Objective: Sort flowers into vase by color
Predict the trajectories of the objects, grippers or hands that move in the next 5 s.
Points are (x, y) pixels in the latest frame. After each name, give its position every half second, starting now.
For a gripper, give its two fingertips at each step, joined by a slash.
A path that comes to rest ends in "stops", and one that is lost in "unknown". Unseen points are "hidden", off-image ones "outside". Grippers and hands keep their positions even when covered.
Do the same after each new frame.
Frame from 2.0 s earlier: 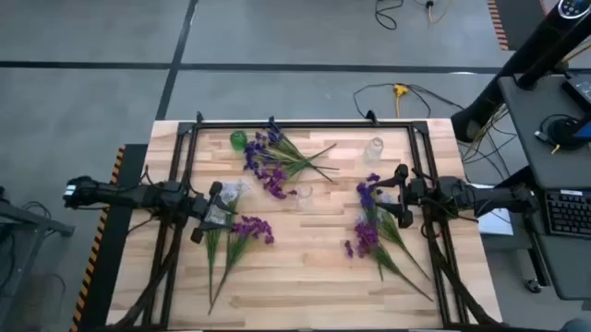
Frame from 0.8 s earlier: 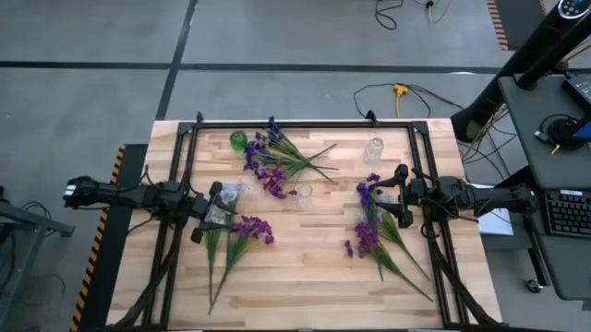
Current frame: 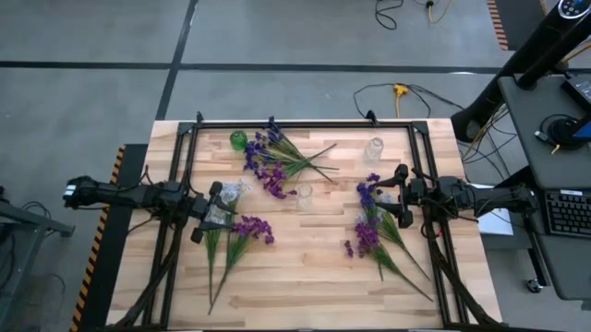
robot's left gripper: (237, 216)/(232, 228) (237, 216)/(232, 228) (237, 216)/(232, 228) (235, 206)/(231, 217) (234, 194)/(229, 203) (241, 187)/(240, 192) (244, 204)/(247, 208) (247, 224)/(253, 230) (243, 254)/(252, 260) (236, 249)/(246, 255) (236, 242)/(248, 250)

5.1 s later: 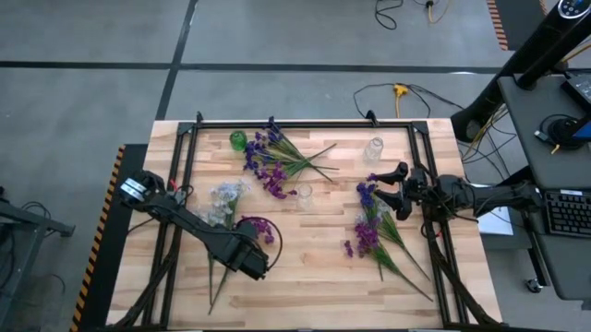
magenta flower stem: (240, 247) (240, 247) (240, 249) (240, 250) (248, 246) (259, 222) (287, 198) (316, 173) (299, 160) (236, 127) (233, 111)
robot's left gripper: (237, 242)/(248, 250) (237, 241)/(248, 250) (237, 242)/(247, 249) (241, 244)/(241, 245) (249, 239)/(249, 239) (257, 214)/(257, 214) (298, 204)/(298, 204) (319, 174)/(319, 174) (301, 157)/(301, 158) (247, 123)/(247, 123) (243, 104)/(243, 105)
robot's right gripper: (371, 195)/(371, 181) (366, 191)/(367, 175) (363, 191)/(365, 176) (363, 191)/(365, 177) (363, 191)/(365, 177) (363, 193)/(364, 179) (361, 198)/(362, 184) (361, 196)/(362, 182) (361, 195)/(362, 181) (361, 191)/(363, 178) (361, 188)/(364, 175)

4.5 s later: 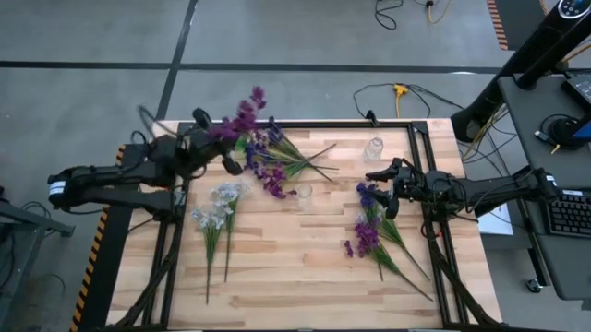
magenta flower stem: (236, 127) (233, 111) (229, 95) (228, 89) (230, 89) (231, 90) (233, 90) (235, 91) (235, 92) (236, 101) (245, 100)
robot's left gripper: (247, 123)/(247, 123) (243, 104)/(243, 105) (231, 89)/(231, 89) (229, 89)/(230, 89) (230, 88)/(231, 88) (233, 88)/(233, 89) (235, 89)/(236, 89) (236, 90)/(236, 91) (235, 90)/(237, 92) (234, 97)/(238, 101) (225, 105)/(234, 113)
robot's right gripper: (361, 191)/(363, 178) (361, 188)/(364, 175) (358, 182)/(364, 171) stops

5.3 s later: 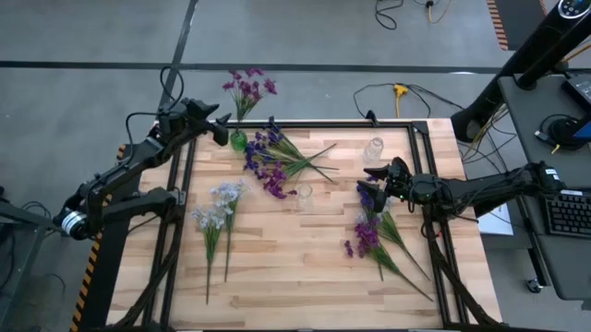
robot's left gripper: (220, 107)/(230, 115) (231, 130)/(239, 140) (235, 160)/(240, 171) (238, 170)/(242, 182) (238, 170)/(242, 182) (240, 181)/(243, 193) stops
robot's right gripper: (357, 182)/(362, 171) (351, 188)/(355, 176) (348, 200)/(354, 189) (356, 215)/(364, 204) (372, 222)/(383, 212) (377, 227)/(390, 215) (388, 236)/(401, 224) (392, 238)/(406, 227) stops

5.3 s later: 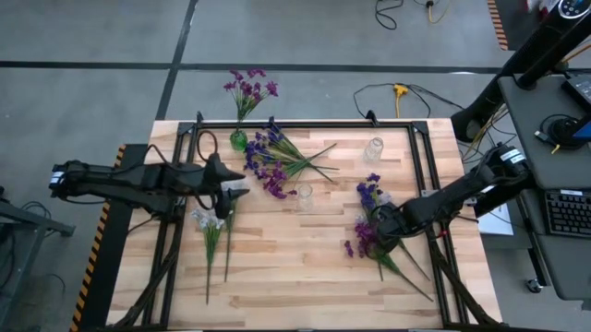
white flower stem: (389, 229) (390, 229) (390, 229) (390, 230) (386, 217) (379, 187) (368, 162) (341, 172) (331, 174) (324, 152) (316, 154)
dark blue flower stem: (370, 212) (370, 212) (371, 211) (371, 210) (360, 211) stops
robot's right gripper: (391, 240)/(404, 229) (392, 239)/(400, 232) (392, 236)/(394, 234) (394, 237)/(394, 236) (393, 228)/(394, 228) (383, 198)/(384, 198) (372, 171)/(373, 170) (341, 186)/(341, 185) (324, 185)/(324, 184) (317, 162)/(317, 161) (312, 166)/(312, 165)

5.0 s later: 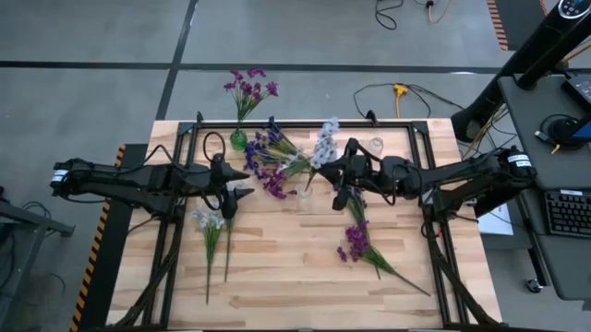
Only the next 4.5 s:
white flower stem: (316, 154) (310, 158) (307, 161) (305, 165) (301, 171) (294, 175) stops
robot's left gripper: (250, 177)/(254, 190) (250, 177)/(254, 190) (250, 177)/(254, 190) (250, 178)/(254, 190) (250, 178)/(254, 190) (247, 181)/(252, 192) (241, 196)/(245, 207) (239, 206)/(243, 218) stops
robot's right gripper: (312, 166)/(312, 165) (308, 169)/(308, 168) (306, 170)/(306, 168) (305, 174)/(308, 165) (306, 180)/(311, 166) (309, 184)/(315, 166) (318, 184)/(325, 166) (344, 189)/(353, 175) (357, 202)/(369, 190) (352, 207)/(365, 196)

